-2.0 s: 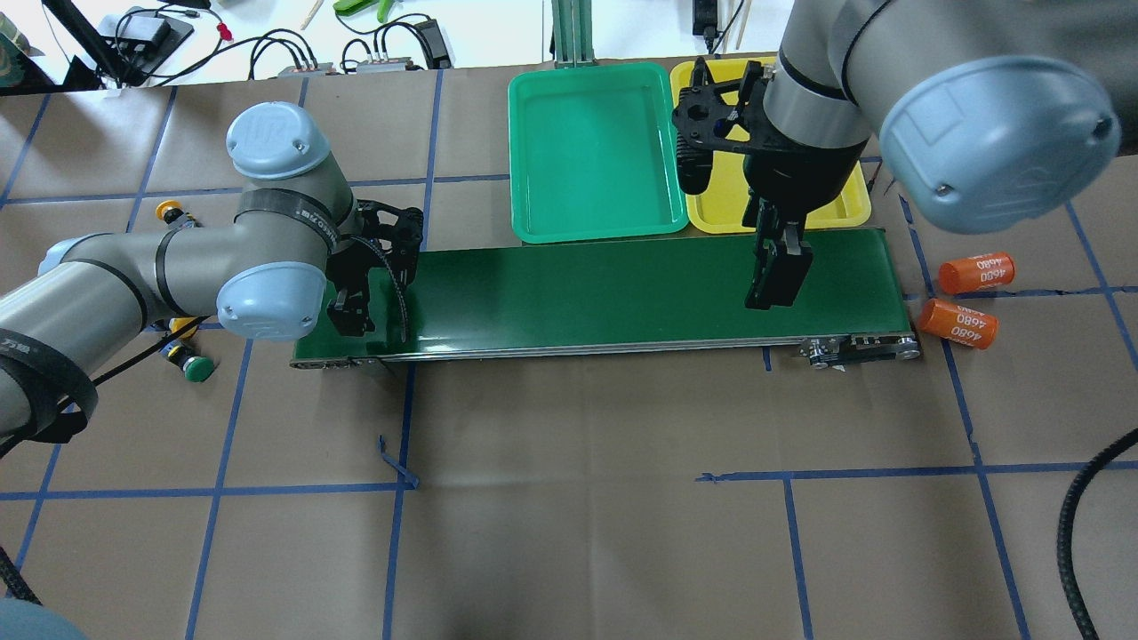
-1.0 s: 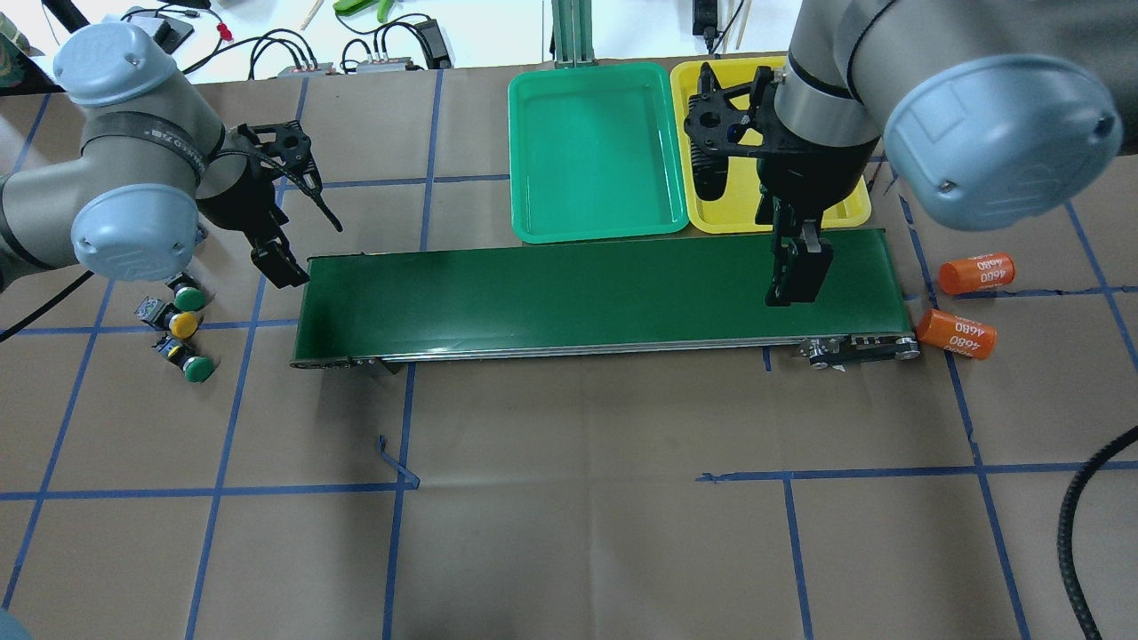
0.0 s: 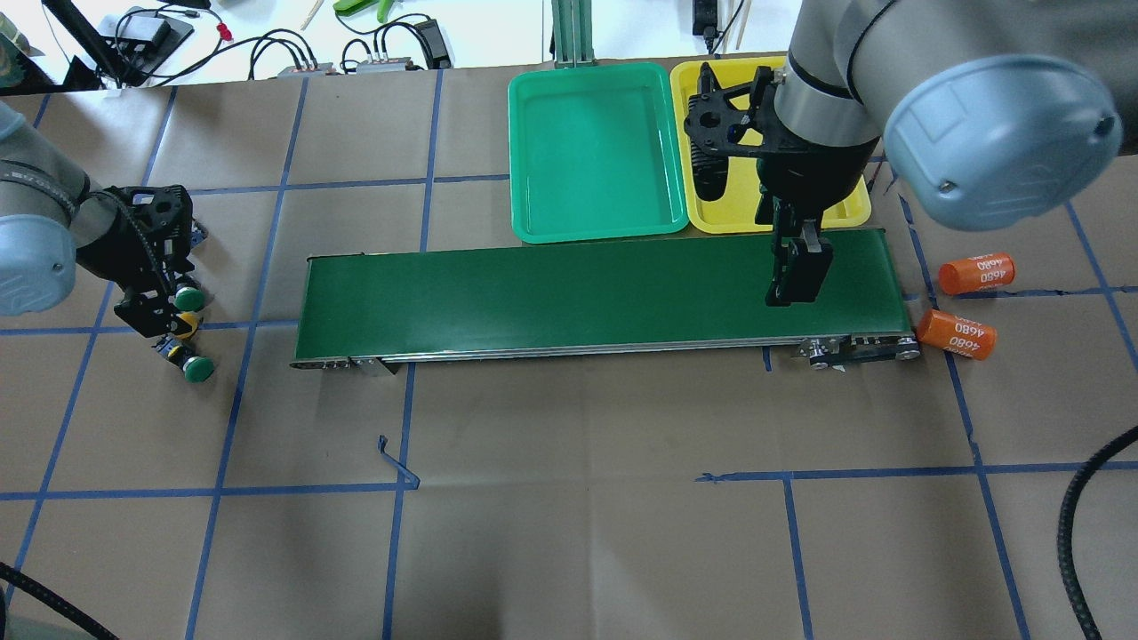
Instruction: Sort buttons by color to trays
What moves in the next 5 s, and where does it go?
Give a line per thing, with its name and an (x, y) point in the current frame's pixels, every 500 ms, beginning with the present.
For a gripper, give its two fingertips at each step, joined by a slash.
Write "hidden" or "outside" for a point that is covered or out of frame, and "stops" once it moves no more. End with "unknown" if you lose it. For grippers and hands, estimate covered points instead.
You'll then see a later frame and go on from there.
green push button: (187, 361) (187, 361) (187, 361) (187, 361) (188, 355) (192, 334) (195, 314) (277, 288) (348, 294) (381, 300) (418, 300)
robot's left gripper: (189, 273)/(188, 328) (195, 290)/(169, 346) (196, 316)/(160, 367) (202, 331)/(165, 382) (200, 341)/(172, 380) (186, 344)/(175, 362) (199, 313)/(191, 332) (287, 279)/(284, 298) (349, 290)/(348, 309) (338, 269)/(334, 316) (253, 261)/(234, 317)

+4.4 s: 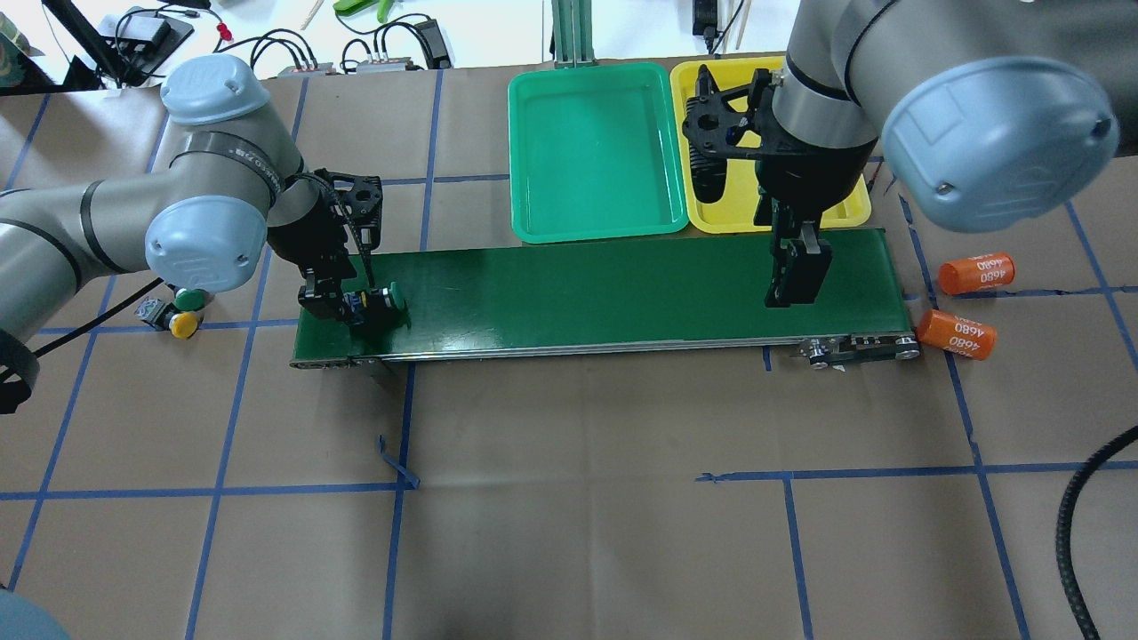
green push button: (372, 300) (409, 300) (446, 299) (483, 298) (519, 296) (555, 294) (593, 292) (630, 292) (667, 288) (685, 275) (645, 246)
green push button: (183, 288) (183, 288) (183, 288) (184, 287) (188, 285) (192, 282) (195, 274) (230, 268) (301, 273) (369, 282) (408, 285)
robot's left gripper: (347, 280)/(345, 316) (274, 259)/(259, 315) (214, 259)/(184, 314) (198, 244)/(156, 291) (192, 249)/(149, 290) (192, 263)/(166, 287) (187, 266)/(172, 282) (210, 259)/(199, 278) (290, 274)/(284, 294) (345, 281)/(340, 303) (315, 253)/(301, 309)
robot's right gripper: (774, 302)/(764, 227) (774, 302)/(764, 227) (772, 302)/(763, 227) (750, 299)/(740, 226) (639, 273)/(629, 205) (588, 277)/(579, 214) (611, 304)/(601, 244) (655, 323)/(644, 266) (667, 313)/(660, 279) (700, 283)/(695, 263) (681, 203)/(677, 181)

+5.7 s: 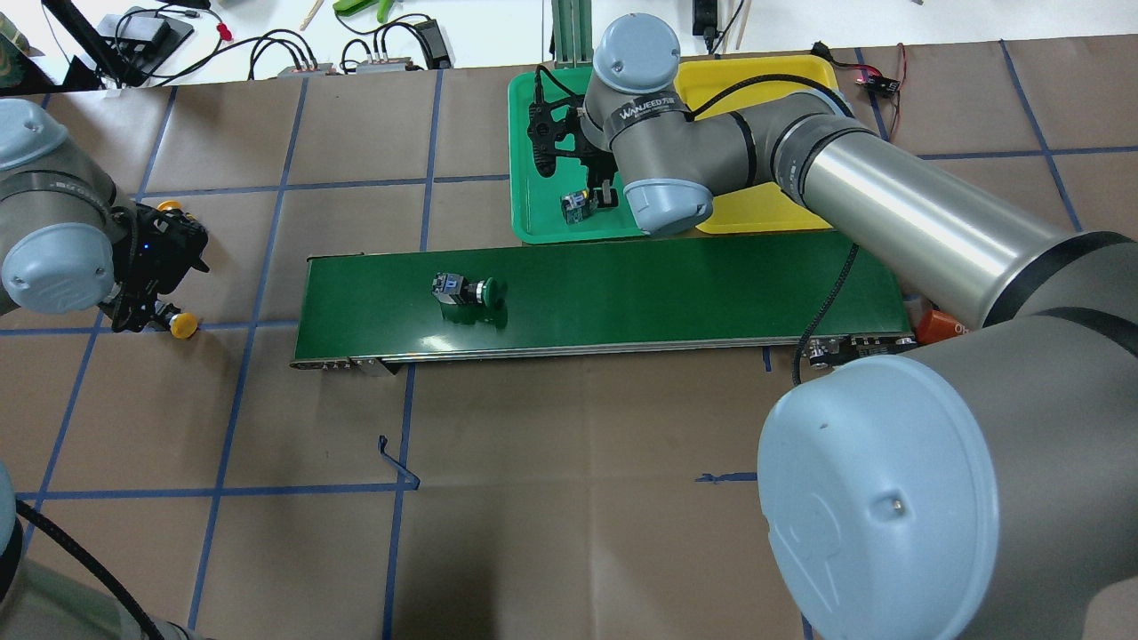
green push button: (464, 290) (502, 288) (540, 286) (577, 284) (615, 282) (652, 278) (684, 273) (716, 269) (698, 194) (611, 142) (547, 144)
yellow push button: (169, 318) (169, 318) (169, 318) (184, 305) (237, 288) (313, 286) (356, 296) (399, 307) (437, 306) (474, 304) (509, 302)
robot's left gripper: (203, 272)/(168, 324) (178, 279)/(140, 328) (179, 291)/(150, 326) (173, 296)/(158, 318) (228, 277)/(217, 302) (312, 282)/(306, 307) (335, 288)/(328, 321) (288, 245)/(270, 294) (213, 215)/(180, 258) (188, 209)/(152, 248) (197, 209)/(159, 243)
robot's right gripper: (593, 193)/(590, 165) (622, 200)/(614, 139) (666, 256)/(656, 192) (657, 276)/(651, 211) (634, 285)/(632, 225) (662, 306)/(654, 249) (685, 309)/(680, 263) (705, 284)/(702, 263) (693, 210)/(689, 187) (612, 153)/(607, 132) (586, 164)/(574, 114)

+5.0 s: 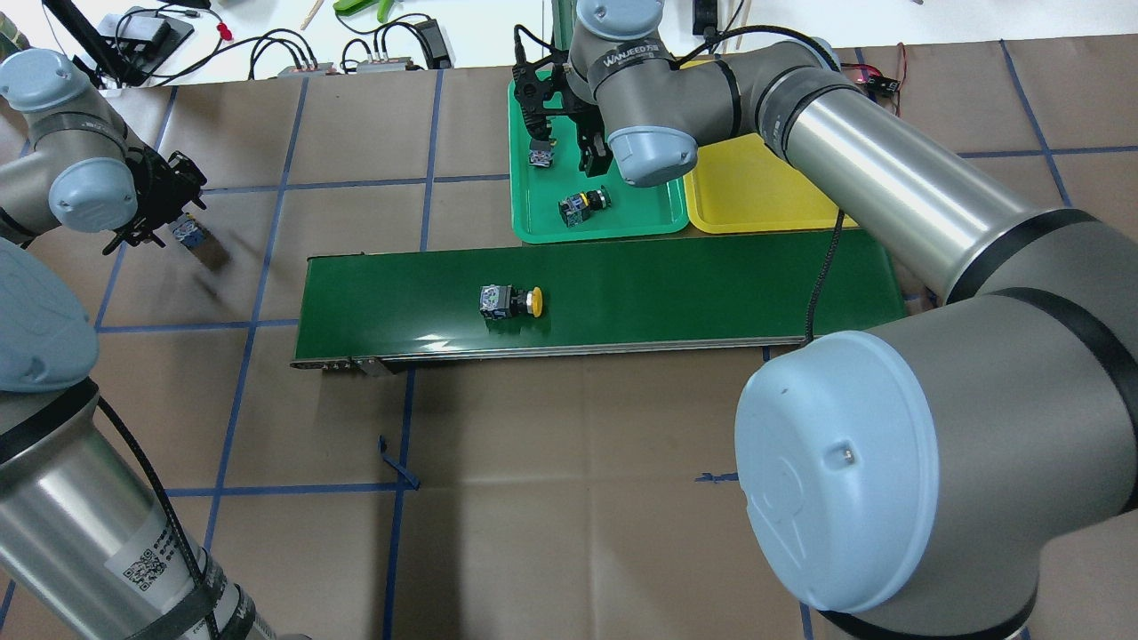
yellow push button: (512, 302) (549, 300) (586, 298) (623, 296) (661, 295) (701, 293) (738, 279) (756, 232) (766, 166) (774, 184) (773, 196)
yellow push button: (180, 222) (175, 217) (176, 219) (201, 245) (261, 281) (328, 298) (359, 299) (396, 296) (433, 295) (471, 294) (509, 292)
robot's left gripper: (198, 209)/(161, 243) (198, 217)/(172, 241) (192, 220)/(175, 239) (219, 239)/(207, 262) (283, 276)/(278, 300) (340, 286)/(337, 310) (341, 263)/(339, 312) (317, 249)/(347, 303) (287, 253)/(350, 291) (277, 260)/(361, 269) (271, 266)/(357, 273)
robot's right gripper: (588, 164)/(575, 113) (639, 187)/(622, 129) (698, 273)/(679, 209) (685, 281)/(674, 214) (672, 292)/(663, 232) (707, 311)/(695, 256) (737, 299)/(730, 268) (774, 246)/(767, 220) (773, 171)/(765, 147) (785, 192)/(775, 166) (790, 179)/(773, 124)

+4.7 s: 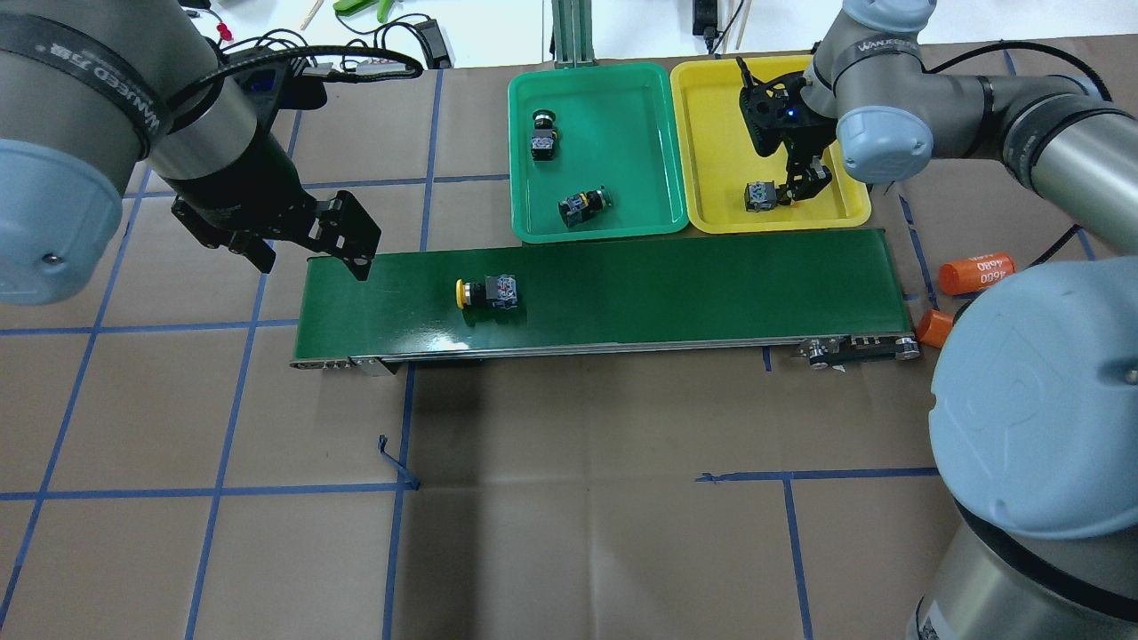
yellow push button: (487, 293) (524, 292) (562, 290) (600, 288) (636, 287) (674, 285) (713, 268) (748, 176) (759, 161) (768, 150) (768, 149)
robot's left gripper: (276, 264)/(362, 270) (268, 266)/(355, 273) (258, 255)/(346, 262) (252, 249)/(341, 256) (255, 251)/(344, 258) (253, 249)/(342, 255) (253, 248)/(342, 255) (251, 254)/(341, 260) (253, 253)/(344, 252) stops
robot's right gripper: (784, 192)/(769, 152) (784, 180)/(769, 123) (709, 221)/(704, 161) (651, 273)/(653, 213) (641, 311)/(638, 251) (682, 306)/(678, 253) (724, 276)/(720, 249) (761, 185)/(755, 158) (793, 130)/(787, 105) (775, 154)/(768, 121) (807, 167)/(799, 113)

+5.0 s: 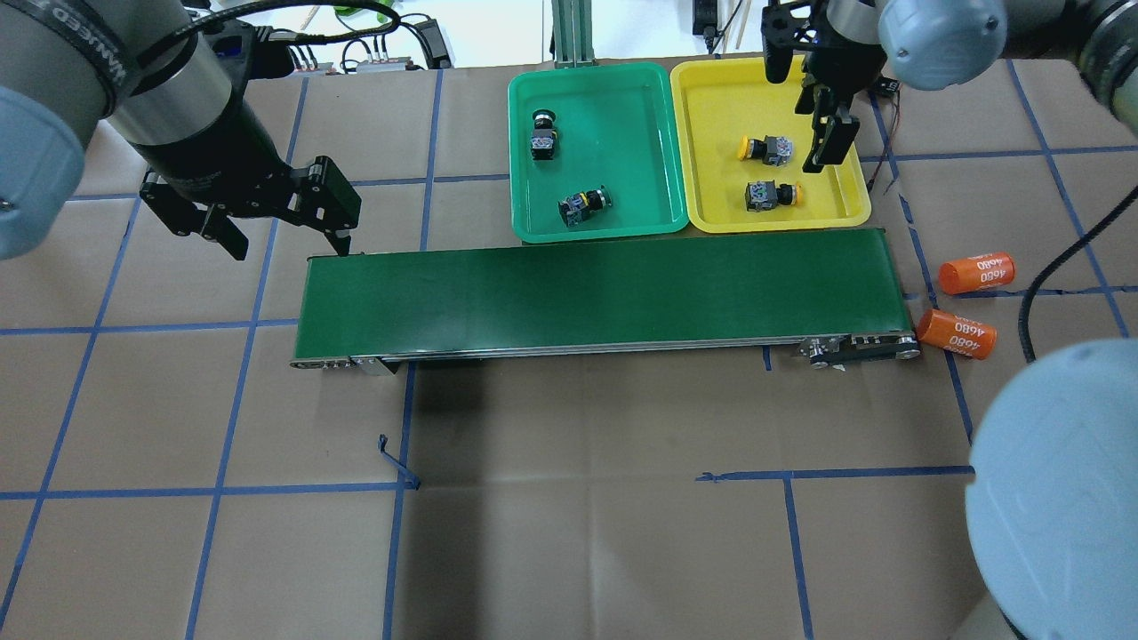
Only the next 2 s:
robot's right gripper: (809, 169)/(804, 115) (807, 208)/(853, 159) (800, 208)/(883, 189) (784, 201)/(876, 195) (785, 186)/(880, 184)

